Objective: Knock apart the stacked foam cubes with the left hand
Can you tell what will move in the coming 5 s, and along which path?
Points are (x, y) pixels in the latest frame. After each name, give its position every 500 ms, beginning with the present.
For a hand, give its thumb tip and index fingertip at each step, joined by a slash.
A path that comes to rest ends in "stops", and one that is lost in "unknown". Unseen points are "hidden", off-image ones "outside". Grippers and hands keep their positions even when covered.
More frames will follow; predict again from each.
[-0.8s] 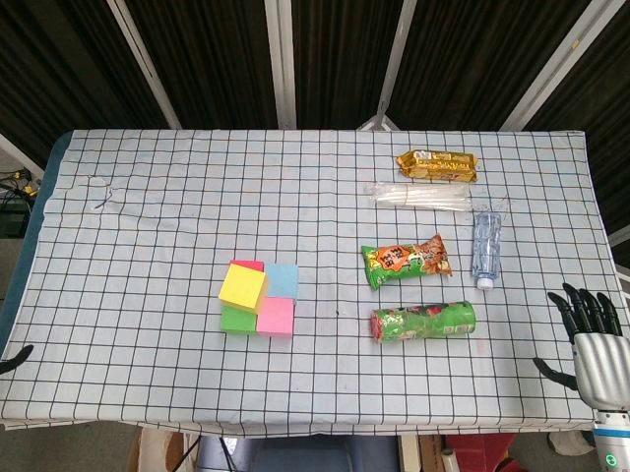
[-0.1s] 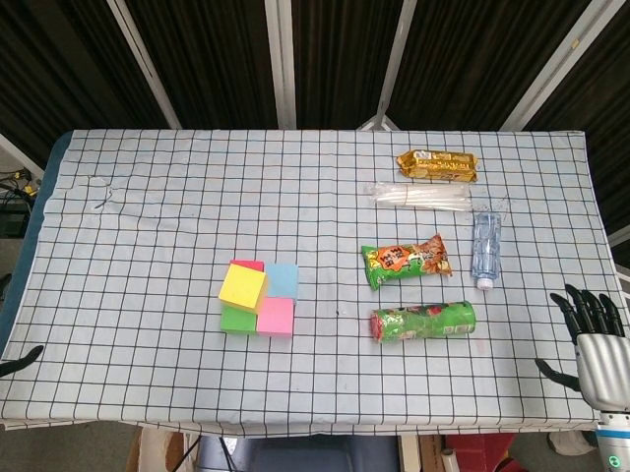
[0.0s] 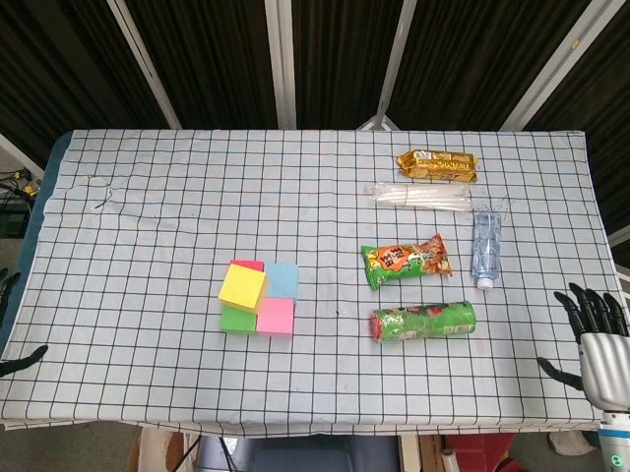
yellow foam cube: (243, 289) (243, 289) (243, 289) (243, 289) (243, 289) (229, 280) (187, 255) (138, 219) (130, 207) stops
left robot hand: (46, 347)/(19, 273) (90, 327)/(91, 250) (140, 306)/(157, 232) (190, 318)/(217, 250) (220, 314)/(251, 251) (210, 303)/(238, 249) (169, 288)/(192, 233) (136, 283)/(156, 220) (149, 312)/(173, 247) (155, 341)/(185, 280) (194, 342)/(224, 284)

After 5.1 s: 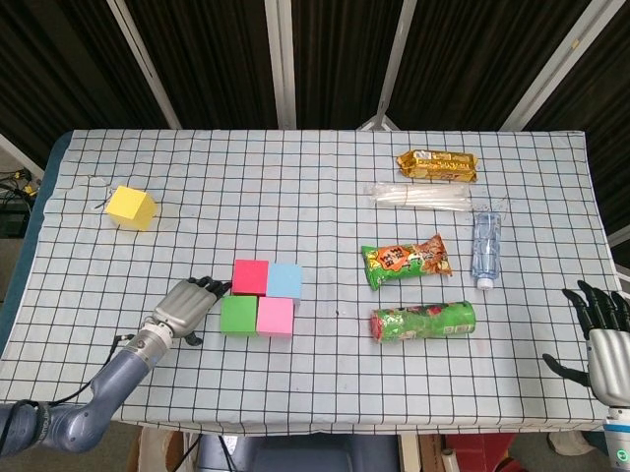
green foam cube: (239, 315) (239, 315) (231, 309) (183, 289) (145, 282) (138, 282) stops
red foam cube: (250, 278) (272, 280) (280, 280) (280, 280) (280, 280) (280, 280) (280, 280) (280, 280) (280, 280) (281, 282) (248, 260)
light blue foam cube: (285, 282) (307, 281) (314, 281) stops
pink foam cube: (276, 317) (276, 317) (276, 317) (276, 317) (276, 317) (276, 317) (276, 317) (276, 317) (292, 319) stops
left robot hand: (202, 341)/(231, 284) (222, 343)/(254, 289) (221, 334)/(250, 283) (176, 314)/(198, 259) (141, 311)/(162, 250) (159, 305)/(181, 242) (211, 306)/(233, 244) (259, 310)/(282, 250) (277, 308)/(302, 249) (275, 306)/(294, 260) (244, 281)/(261, 236)

